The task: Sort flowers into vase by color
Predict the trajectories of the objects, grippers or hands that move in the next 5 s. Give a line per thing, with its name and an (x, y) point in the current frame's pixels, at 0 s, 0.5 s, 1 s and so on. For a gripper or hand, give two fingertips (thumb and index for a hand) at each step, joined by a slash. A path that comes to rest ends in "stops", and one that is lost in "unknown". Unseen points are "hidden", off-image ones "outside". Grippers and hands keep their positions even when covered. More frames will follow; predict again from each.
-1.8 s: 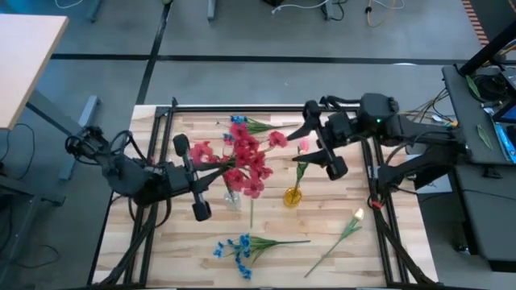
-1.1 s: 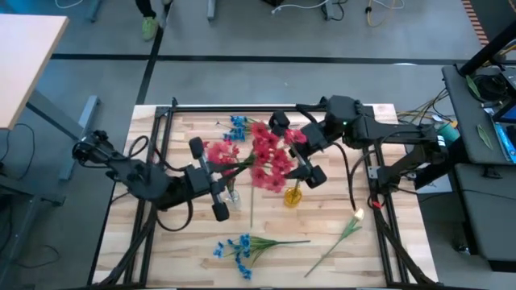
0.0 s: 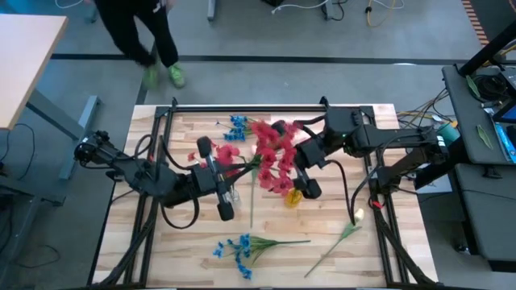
large red flower bunch: (264, 160) (265, 165) (267, 168) (269, 165) (268, 172) (280, 176) (278, 180) (271, 182) (254, 181) (238, 181) (234, 180)
hand on the left: outside outside (21, 89)/(14, 95) outside (14, 118)/(12, 130) outside outside outside outside outside outside
hand on the right: (164, 6)/(168, 12) (135, 51)/(141, 55) (102, 104)/(111, 108) (57, 188)/(67, 193) (20, 249)/(31, 251) outside outside outside outside outside outside
robot's left gripper: (253, 168)/(253, 168) (253, 162)/(253, 162) (258, 166)/(258, 166) (260, 160)/(260, 160) (260, 160)/(262, 167) (230, 178)/(236, 197) (212, 210)/(214, 225) (211, 211)/(214, 223) (211, 203)/(216, 214) (212, 197)/(219, 212) (216, 196)/(224, 211)
robot's right gripper: (269, 187)/(257, 163) (270, 189)/(258, 168) (267, 180)/(258, 157) (259, 172)/(256, 163) (259, 170)/(258, 170) (264, 179)/(264, 179) (262, 180)/(261, 179) (258, 194)/(258, 193) (235, 193)/(235, 193) (230, 182)/(230, 182) (230, 181)/(230, 181)

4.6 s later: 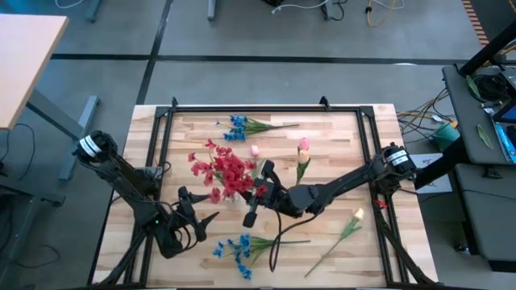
robot's left gripper: (212, 196)/(220, 211) (216, 195)/(225, 210) (222, 197)/(230, 211) (224, 194)/(233, 207) (224, 193)/(233, 206) (225, 193)/(233, 206) (225, 194)/(234, 207) (225, 194)/(234, 207) (225, 193)/(234, 206) (229, 195)/(237, 208) (231, 193)/(239, 206)

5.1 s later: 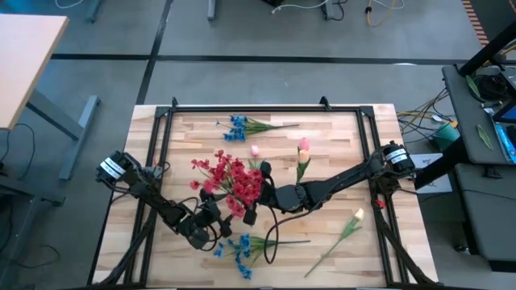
robot's right gripper: (229, 191)/(234, 178) (229, 192)/(234, 179) (231, 188)/(236, 176) (233, 185)/(234, 181) (232, 188)/(232, 188) (231, 191)/(232, 188) (234, 196)/(237, 185) (238, 192)/(238, 190) (236, 192)/(236, 191) (235, 197)/(238, 187) (239, 201)/(243, 186)

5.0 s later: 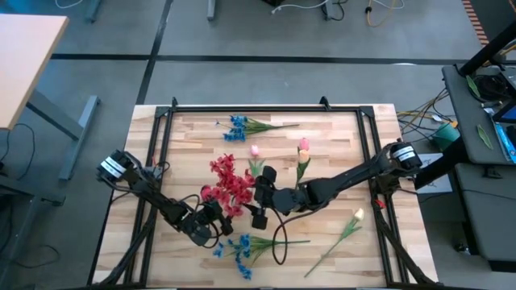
blue flower bunch: (251, 251) (251, 251) (251, 251) (251, 251) (251, 251) (248, 250) (245, 249) (252, 242) (272, 226) (269, 219) (264, 215)
robot's left gripper: (233, 192)/(241, 206) (233, 192)/(241, 206) (228, 197)/(234, 212) (221, 208)/(225, 226) (222, 212)/(225, 229) (223, 216)/(225, 233) (221, 207)/(226, 225) (228, 201)/(231, 219) (227, 193)/(232, 210) (230, 192)/(237, 207) (233, 192)/(240, 207)
robot's right gripper: (239, 201)/(243, 186) (243, 204)/(247, 187) (257, 210)/(261, 192) (267, 243)/(267, 226) (268, 255)/(268, 239) (263, 250)/(263, 241) (258, 249)/(258, 249) (258, 225)/(258, 225) (272, 220)/(272, 220) (260, 219)/(260, 219) (255, 209)/(255, 209)

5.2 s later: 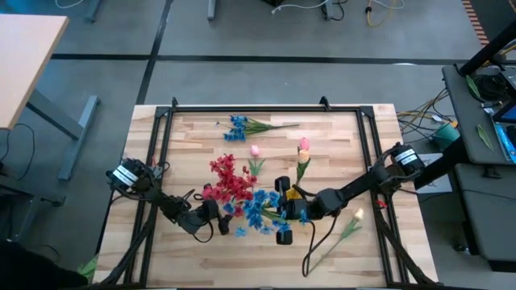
blue flower bunch: (263, 213) (253, 207) (247, 205) (243, 204) (242, 202) (241, 202) (239, 203) (235, 209) stops
robot's left gripper: (235, 193)/(242, 207) (235, 194)/(241, 206) (236, 195)/(240, 206) (236, 195)/(240, 206) (236, 195)/(240, 206) (236, 195)/(240, 206) (236, 195)/(240, 206) (236, 195)/(240, 206) (235, 193)/(240, 205) (235, 193)/(241, 207) (226, 200)/(230, 215)
robot's right gripper: (254, 208)/(254, 208) (244, 199)/(244, 199) (239, 198)/(239, 198) (238, 193)/(239, 193) (236, 189)/(236, 189) (233, 194)/(234, 193) (235, 200)/(237, 191) (236, 198)/(237, 194) (237, 202)/(240, 193) (246, 207)/(249, 193) (276, 225)/(276, 211)

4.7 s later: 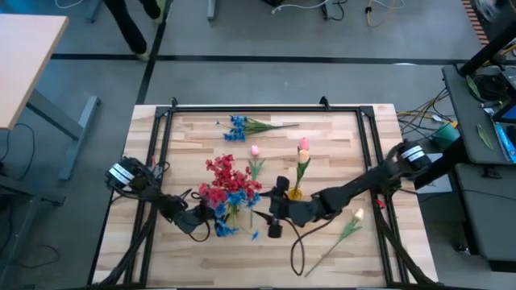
cream tulip: (341, 238) (341, 238) (341, 238) (341, 239) (339, 241) (338, 244) (336, 247) (334, 250) stops
robot's left gripper: (233, 195)/(239, 210) (223, 206)/(225, 221) (233, 228)/(237, 245) (259, 258)/(264, 277) (294, 262)/(300, 279) (299, 262)/(307, 278) (308, 250)/(314, 266) (313, 242)/(318, 257) (316, 245)/(317, 248) (314, 248)/(314, 248) (304, 263)/(304, 263)
robot's right gripper: (253, 210)/(256, 196) (296, 229)/(294, 215) (335, 247)/(338, 236) (353, 248)/(352, 235) (349, 242)/(345, 230) (346, 240)/(345, 237) (339, 239)/(339, 239) (337, 242)/(337, 242) (337, 242)/(337, 242) (337, 247)/(336, 243) (339, 249)/(336, 235)

